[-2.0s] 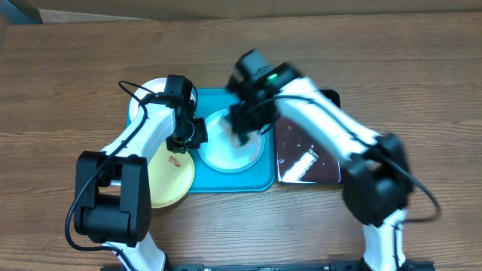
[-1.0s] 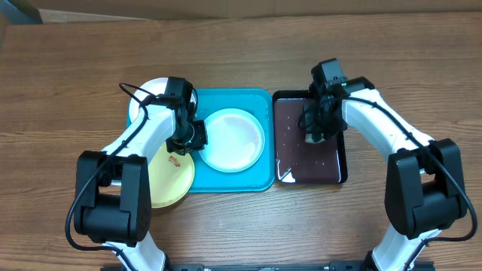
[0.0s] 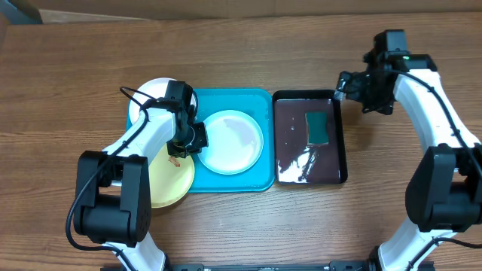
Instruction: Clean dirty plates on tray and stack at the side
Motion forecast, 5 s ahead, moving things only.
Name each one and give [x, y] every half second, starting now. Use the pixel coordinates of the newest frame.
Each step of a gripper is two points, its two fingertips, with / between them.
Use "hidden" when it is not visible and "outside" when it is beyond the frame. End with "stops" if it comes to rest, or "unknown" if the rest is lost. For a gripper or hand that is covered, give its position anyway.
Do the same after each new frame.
light blue plate: [230, 142] [224, 129] [221, 111] [255, 115] [285, 117] [304, 118] [307, 120] [301, 113] [242, 94] [152, 94] [88, 106]
robot's left gripper: [200, 150]/[200, 150] [192, 131]/[193, 131] [190, 114]/[190, 114] [226, 111]/[226, 111] [260, 114]/[260, 114] [275, 113]/[275, 113] [283, 114]/[283, 114] [270, 113]/[270, 113] [212, 101]/[212, 101] [116, 106]/[116, 106] [49, 149]/[49, 149]

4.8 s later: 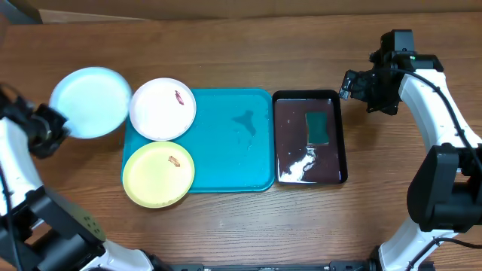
light blue plate: [90, 102] [84, 111] [85, 114] [89, 117] [92, 121] stops
robot's left gripper: [66, 133]/[66, 133] [55, 155]/[55, 154] [67, 141]/[67, 141] [66, 151]/[76, 135] [70, 115]/[83, 99] [132, 117]/[150, 108] [126, 125]/[138, 118] [127, 128]/[136, 122] [132, 128]/[137, 125] [138, 125]/[141, 123] [139, 126]/[143, 124]

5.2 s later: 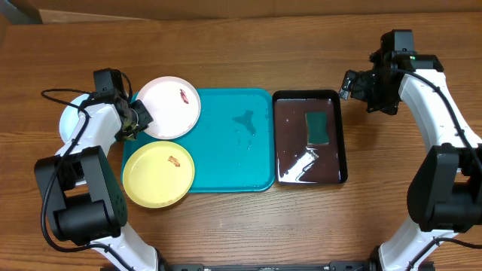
pale pink plate: [167, 108] [167, 108] [168, 108] [185, 111] [215, 122] [229, 136] [235, 142] stops
robot's left gripper: [139, 126]/[143, 124] [139, 126]/[143, 124] [141, 128]/[143, 127] [154, 120]/[154, 120] [187, 131]/[188, 131] [204, 144]/[204, 144] [193, 143]/[205, 139] [192, 132]/[209, 127] [195, 144]/[214, 140] [187, 146]/[221, 138] [188, 144]/[222, 136]
robot's right gripper: [341, 95]/[374, 105] [341, 95]/[374, 105] [341, 95]/[374, 105] [341, 95]/[374, 105] [341, 95]/[374, 105] [341, 95]/[374, 105] [341, 95]/[374, 105] [341, 94]/[374, 104] [315, 106]/[333, 111] [308, 117]/[332, 117] [309, 127]/[333, 127]

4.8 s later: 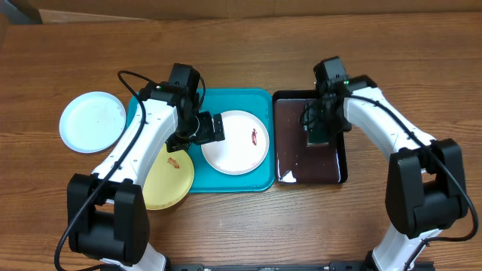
green sponge: [317, 128] [317, 128] [317, 129] [317, 128] [316, 129] [315, 121] [315, 106] [317, 105] [318, 107] [315, 112] [311, 115]
robot's left gripper: [187, 146]/[221, 138] [188, 141]/[222, 132] [188, 141]/[222, 132] [188, 141]/[222, 132] [188, 141]/[222, 132] [188, 141]/[222, 132] [188, 141]/[222, 132] [188, 141]/[222, 132] [190, 137]/[223, 129] [190, 143]/[207, 137] [197, 145]/[209, 142]
robot's right gripper: [310, 125]/[334, 125] [309, 129]/[331, 129] [308, 129]/[326, 130] [308, 129]/[324, 129] [312, 129]/[319, 130] [315, 126]/[315, 126] [320, 107]/[321, 107] [321, 106]/[321, 106] [322, 110]/[322, 110] [319, 111]/[319, 111] [315, 117]/[315, 117]

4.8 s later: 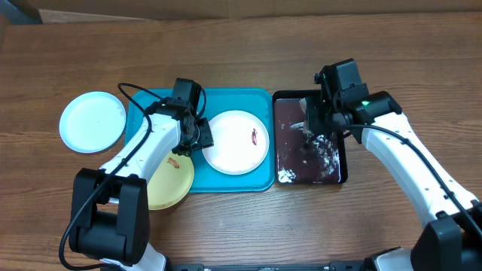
green sponge: [311, 115] [311, 116] [311, 116] [311, 116] [311, 116] [306, 111] [300, 105] [295, 110] [291, 119] [303, 115] [314, 114]
robot's left gripper: [193, 146]/[208, 141] [200, 146]/[208, 145] [202, 146]/[207, 145] [203, 145]/[206, 145] [202, 145]/[208, 144] [203, 146]/[206, 145] [204, 146]/[205, 146] [204, 146]/[206, 146] [205, 146]/[205, 146] [199, 149]/[200, 149] [198, 151]/[198, 150]
robot's right gripper: [315, 116]/[315, 116] [315, 117]/[315, 117] [315, 117]/[315, 117] [315, 117]/[315, 117] [315, 117]/[315, 117] [314, 116]/[314, 116] [306, 102]/[306, 102] [304, 102]/[304, 102] [302, 107]/[302, 107] [318, 117]/[318, 117] [319, 116]/[319, 116]

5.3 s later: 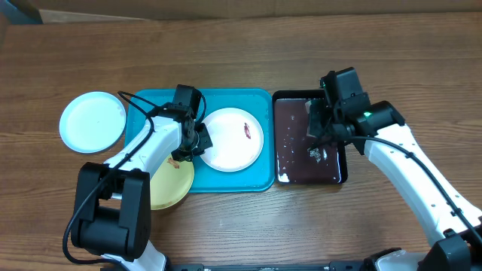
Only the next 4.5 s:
green sponge: [316, 117] [308, 114] [315, 112] [311, 127] [276, 125] [248, 124] [247, 129] [247, 132] [250, 135] [252, 135]
robot's right gripper: [319, 120]/[319, 120] [314, 116]/[314, 116] [322, 115]/[322, 115] [314, 123]/[314, 123] [280, 105]/[280, 105] [251, 119]/[251, 119] [253, 121]/[253, 121] [255, 125]/[255, 125] [252, 127]/[253, 127] [239, 137]/[239, 137]

